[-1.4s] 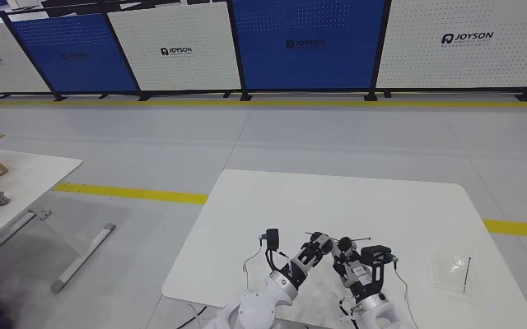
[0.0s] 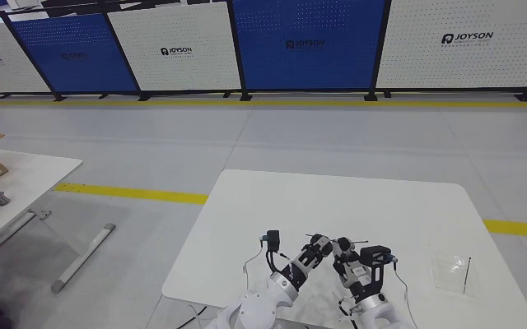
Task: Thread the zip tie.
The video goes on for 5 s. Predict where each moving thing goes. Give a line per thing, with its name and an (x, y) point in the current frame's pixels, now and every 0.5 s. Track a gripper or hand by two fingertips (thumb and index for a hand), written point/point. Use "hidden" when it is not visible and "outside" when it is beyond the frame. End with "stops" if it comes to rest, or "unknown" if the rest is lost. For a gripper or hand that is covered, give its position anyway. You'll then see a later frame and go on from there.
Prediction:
black zip tie: (336, 240) (335, 240) (336, 243) (334, 244) (329, 244) (327, 246) (323, 243) (306, 225) (287, 218) (285, 216) (278, 213)
robot's left gripper: (328, 234)/(328, 234) (330, 235)/(330, 234) (334, 237)/(334, 237) (334, 239)/(334, 238) (331, 237)/(331, 237) (331, 244)/(331, 244) (329, 241)/(329, 240) (306, 219)/(306, 219) (288, 213)/(288, 213) (288, 212)/(288, 211) (274, 206)/(274, 206)
robot's right gripper: (331, 239)/(338, 238) (334, 239)/(335, 238) (333, 239)/(333, 239) (332, 241)/(332, 241) (330, 241)/(331, 241) (330, 241)/(330, 241) (329, 240)/(333, 239) (345, 247)/(375, 245) (365, 250)/(391, 251) (412, 243)/(427, 250) (464, 242)/(464, 257)

